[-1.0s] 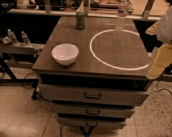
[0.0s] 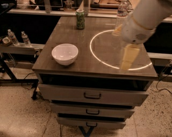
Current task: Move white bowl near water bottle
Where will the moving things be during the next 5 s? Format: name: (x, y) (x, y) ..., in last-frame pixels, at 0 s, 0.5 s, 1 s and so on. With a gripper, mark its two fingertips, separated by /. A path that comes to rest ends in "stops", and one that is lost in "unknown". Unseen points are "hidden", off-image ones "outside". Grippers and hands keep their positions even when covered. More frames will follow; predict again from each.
white bowl: (65, 54) (65, 54) (65, 54) (65, 54) (65, 54) (67, 52) (67, 51) (70, 51) (78, 48) (85, 42) (94, 36)
robot gripper: (112, 34)/(123, 69) (89, 38)/(103, 72) (72, 42)/(88, 75) (62, 47)/(78, 75) (62, 54)/(71, 70) (67, 54)/(70, 62) (69, 54)/(70, 59) (72, 53)/(73, 59) (80, 52)/(80, 57) (87, 46)/(87, 51) (96, 40)/(96, 45)

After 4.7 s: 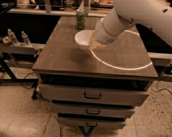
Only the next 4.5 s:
white bowl: (87, 40) (98, 34) (108, 28) (121, 26) (130, 28) (130, 29) stops
robot gripper: (89, 44)/(89, 49) (99, 38)/(100, 43) (109, 32)/(110, 37) (122, 29)/(122, 34) (131, 31)/(131, 35) (130, 31)/(131, 37) (130, 30)/(130, 39) (131, 18)/(135, 45) (139, 9)/(140, 43) (150, 0)/(142, 39)

